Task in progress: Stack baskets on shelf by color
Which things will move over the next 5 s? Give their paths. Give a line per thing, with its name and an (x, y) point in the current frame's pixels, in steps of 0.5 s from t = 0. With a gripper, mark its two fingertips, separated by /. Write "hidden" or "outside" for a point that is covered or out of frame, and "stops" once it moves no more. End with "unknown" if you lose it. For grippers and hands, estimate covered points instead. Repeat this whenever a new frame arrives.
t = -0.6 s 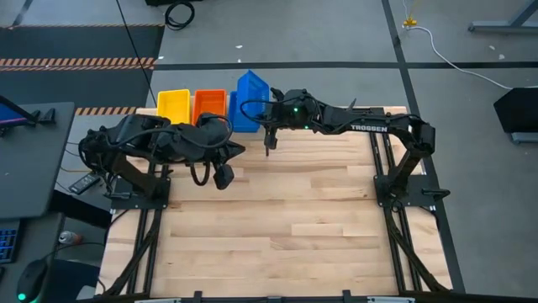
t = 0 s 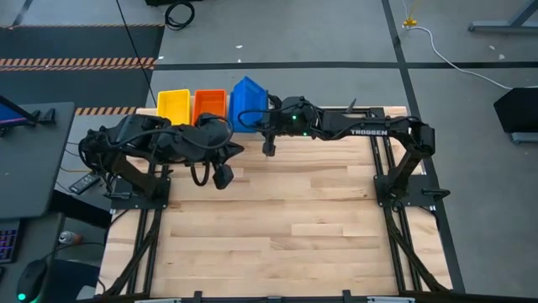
robot's left gripper: (243, 148)/(244, 149) (242, 148)/(243, 150) (242, 148)/(243, 150) (242, 151)/(242, 152) (242, 151)/(242, 152) (242, 151)/(242, 152) (230, 144)/(230, 145) (217, 164)/(217, 165) (210, 168)/(210, 168) (209, 174)/(209, 174) (213, 174)/(213, 174)
robot's right gripper: (249, 126)/(249, 126) (249, 125)/(249, 125) (249, 125)/(250, 120) (250, 123)/(252, 116) (252, 121)/(254, 116) (256, 120)/(258, 115) (274, 130)/(275, 127) (319, 141)/(319, 141) (332, 152)/(332, 152) (333, 161)/(333, 161) (332, 167)/(332, 167)

